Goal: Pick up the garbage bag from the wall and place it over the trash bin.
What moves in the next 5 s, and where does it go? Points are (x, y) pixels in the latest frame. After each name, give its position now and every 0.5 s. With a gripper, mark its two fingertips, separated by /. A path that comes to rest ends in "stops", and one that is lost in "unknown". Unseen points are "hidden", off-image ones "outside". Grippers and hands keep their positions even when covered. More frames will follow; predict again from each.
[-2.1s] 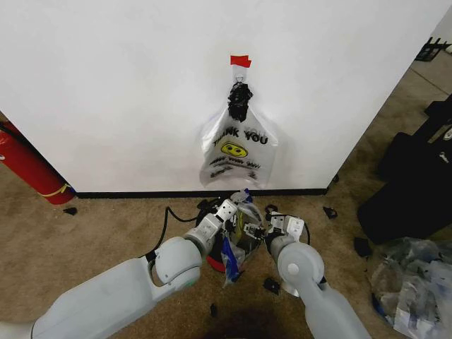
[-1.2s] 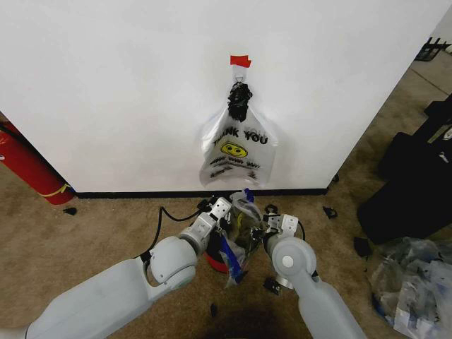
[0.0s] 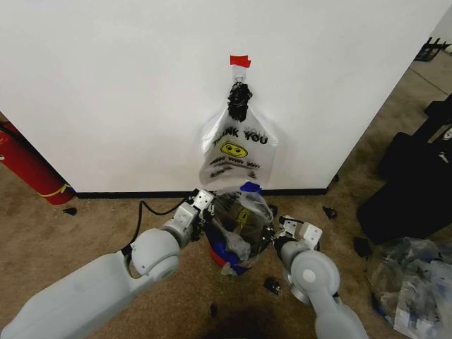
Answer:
clear plastic bag with blue handles: (239, 227) (236, 224) (243, 221) (255, 217) (266, 214) (269, 213) (269, 212) (269, 212) (272, 211) (277, 210) (278, 215)
red trash bin with black rim: (236, 232) (244, 229) (248, 226) (260, 222) (272, 219) (275, 218) (275, 217) (275, 217) (278, 215) (281, 212) (282, 215)
robot's left gripper: (212, 194)/(212, 194) (195, 196)/(195, 196) (203, 203)/(203, 203) (195, 188)/(208, 192) (216, 230)/(245, 234) (237, 238)/(263, 236) (240, 228)/(260, 227) (246, 230)/(250, 230) (243, 236)/(243, 236) (248, 246)/(248, 246) (236, 247)/(243, 247)
robot's right gripper: (265, 227)/(265, 227) (273, 227)/(273, 227) (280, 222)/(280, 222) (291, 223)/(291, 222) (306, 224)/(305, 224) (307, 223)/(307, 223) (306, 222)/(306, 222) (307, 222)/(307, 222) (310, 221)/(310, 221) stops

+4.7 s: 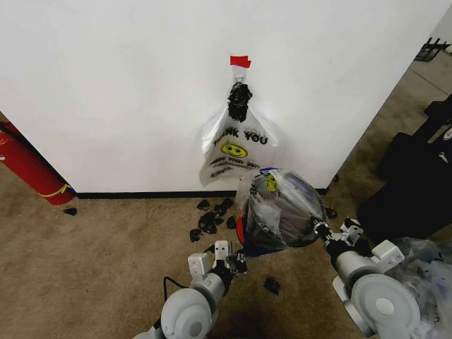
clear plastic bag with blue handles: (279, 210) (278, 218) (278, 225) (267, 231) (263, 235) (264, 233) (264, 233) (263, 235) (266, 237) (264, 229) (272, 222)
red trash bin with black rim: (282, 211) (283, 218) (282, 226) (271, 232) (268, 235) (270, 234) (270, 234) (269, 235) (269, 237) (268, 230) (275, 223)
robot's left gripper: (247, 249)/(248, 249) (230, 244)/(244, 246) (213, 212)/(242, 217) (220, 185)/(246, 188) (219, 181)/(241, 183) (230, 190)/(249, 197) (237, 191)/(244, 193) (241, 192)/(241, 193) (239, 195)/(239, 195) (220, 175)/(232, 180) (201, 175)/(219, 181)
robot's right gripper: (314, 219)/(313, 219) (312, 220)/(312, 220) (315, 216)/(314, 216) (298, 207)/(298, 207) (296, 214)/(296, 214) (299, 212)/(299, 212) (299, 211)/(299, 211) (298, 211)/(297, 211) (297, 211)/(297, 211) (298, 208)/(298, 208) (306, 210)/(306, 210)

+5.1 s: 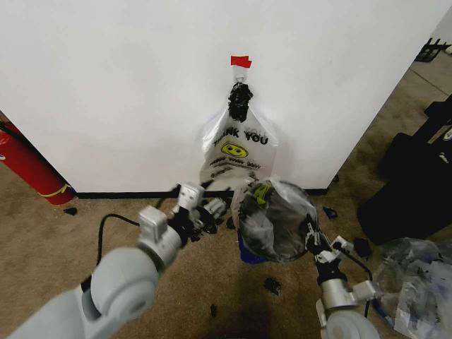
clear plastic bag with blue handles: (274, 221) (281, 215) (277, 212) (276, 214) (282, 211) (283, 212) (281, 212) (278, 213) (284, 207) stops
red trash bin with black rim: (277, 222) (284, 215) (278, 213) (278, 215) (283, 212) (284, 213) (282, 214) (279, 214) (285, 209) stops
robot's left gripper: (214, 183)/(229, 189) (243, 213)/(243, 213) (260, 213)/(260, 213) (265, 211)/(265, 211) (281, 202)/(281, 202) (272, 207)/(273, 207) (272, 214)/(272, 214) (273, 213)/(273, 213) (287, 197)/(287, 197) (284, 190)/(284, 190) (282, 197)/(282, 197)
robot's right gripper: (309, 217)/(309, 217) (317, 211)/(317, 211) (310, 210)/(309, 210) (310, 213)/(310, 213) (318, 210)/(318, 210) (317, 211)/(317, 211) (315, 211)/(315, 211) (313, 211)/(313, 211) (318, 209)/(317, 209) stops

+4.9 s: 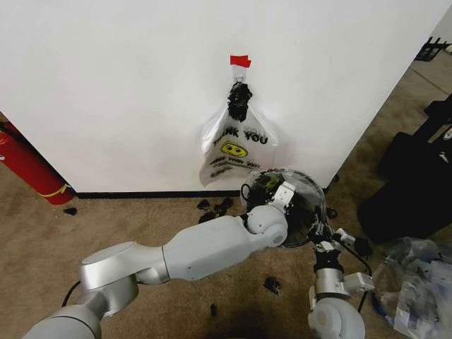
clear plastic bag with blue handles: (284, 207) (286, 207) (274, 213) (276, 212) (278, 213) (276, 213) (276, 212) (281, 207) (283, 207) stops
red trash bin with black rim: (285, 208) (287, 208) (275, 214) (278, 213) (279, 213) (277, 214) (278, 212) (282, 208) stops
robot's left gripper: (284, 196)/(284, 196) (277, 206)/(277, 206) (277, 213)/(278, 213) (278, 211)/(278, 211) (279, 219)/(279, 219) (272, 223)/(272, 223) (284, 228)/(284, 228) (281, 217)/(281, 218) (294, 190)/(294, 190) (293, 185)/(293, 185) (283, 187)/(283, 187)

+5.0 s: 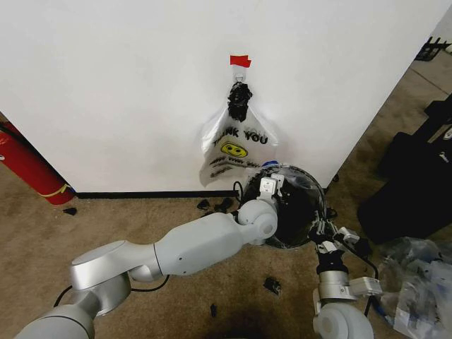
clear plastic bag with blue handles: (285, 205) (285, 206) (281, 213) (271, 225) (255, 229) (243, 231) (238, 235) stops
red trash bin with black rim: (285, 207) (286, 207) (282, 213) (272, 225) (256, 229) (244, 231) (239, 234) stops
robot's left gripper: (283, 187)/(283, 187) (291, 196)/(291, 196) (265, 188)/(265, 188) (195, 180)/(195, 180) (104, 203)/(119, 199) (88, 206)/(119, 200) (81, 206)/(113, 197) (87, 208)/(118, 200) (94, 209)/(125, 202) (179, 218)/(209, 225) (216, 219)/(242, 230)
robot's right gripper: (318, 203)/(318, 203) (318, 206)/(318, 205) (312, 217)/(312, 217) (303, 224)/(303, 224) (282, 218)/(282, 218) (268, 219)/(267, 219) (270, 222)/(260, 218) (280, 227)/(260, 220) (276, 226)/(260, 218) (284, 223)/(268, 215) (286, 224)/(270, 214)

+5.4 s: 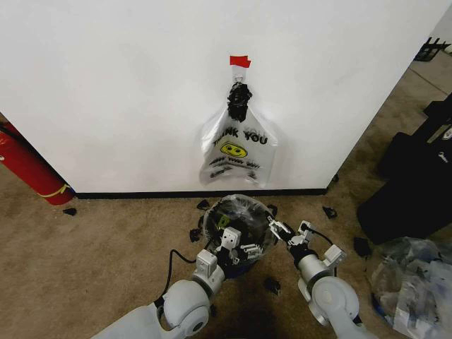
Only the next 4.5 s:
robot's left gripper: (237, 221)/(263, 233) (174, 205)/(203, 208) (123, 198)/(155, 194) (140, 198)/(174, 199) (138, 207)/(172, 207) (133, 209)/(167, 208) (141, 193)/(176, 194) (145, 196)/(180, 196) stops
robot's right gripper: (281, 223)/(267, 213) (336, 206)/(310, 201) (405, 226)/(362, 220) (415, 228)/(370, 218) (393, 222)/(353, 214) (385, 217)/(346, 210) (403, 220)/(357, 214) (397, 219)/(352, 213) (396, 222)/(352, 216) (395, 223)/(351, 217)

